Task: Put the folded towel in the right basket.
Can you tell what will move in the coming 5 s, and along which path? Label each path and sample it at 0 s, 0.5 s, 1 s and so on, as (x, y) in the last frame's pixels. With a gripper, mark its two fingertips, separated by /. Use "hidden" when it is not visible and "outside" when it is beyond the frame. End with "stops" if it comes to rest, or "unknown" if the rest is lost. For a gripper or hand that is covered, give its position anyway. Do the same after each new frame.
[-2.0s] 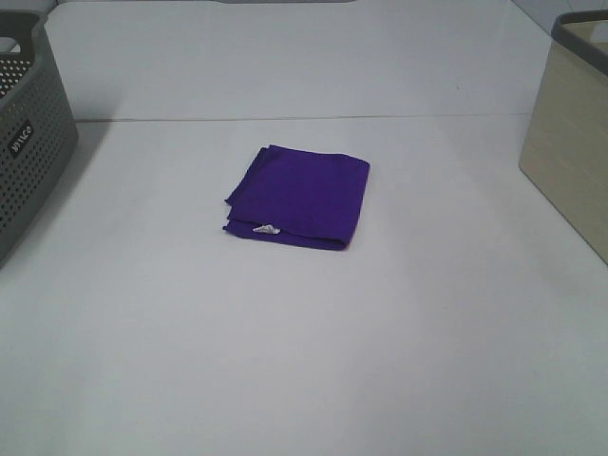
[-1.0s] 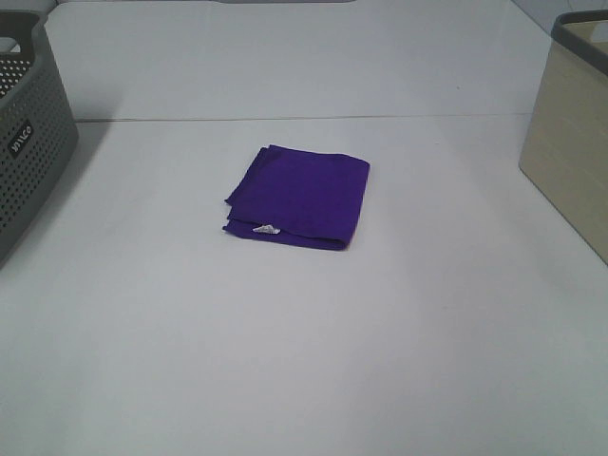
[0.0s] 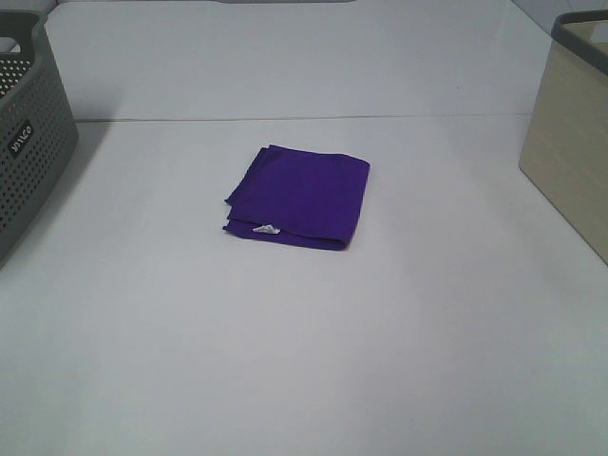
purple folded towel: (298, 198) (298, 198) (298, 198) (298, 198) (298, 198) (298, 198) (298, 198) (298, 198) (294, 197) (258, 190) (255, 183)
black robot gripper: outside outside outside outside outside (479, 184)/(568, 231) (362, 183)/(422, 223) (345, 176)/(396, 215) (323, 181)/(361, 210) (294, 196)/(306, 203) (291, 186)/(296, 189)

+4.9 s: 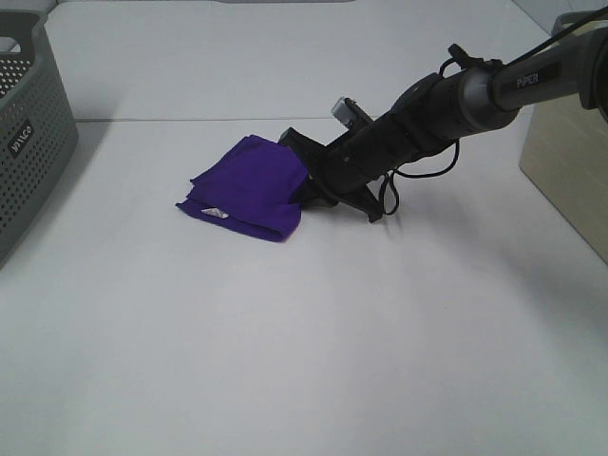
purple folded towel: (251, 188) (285, 149) (494, 45) hidden hidden hidden hidden hidden hidden hidden hidden
black robot gripper: (290, 199)/(295, 202) (295, 100)/(301, 104) outside outside outside outside outside outside outside outside outside

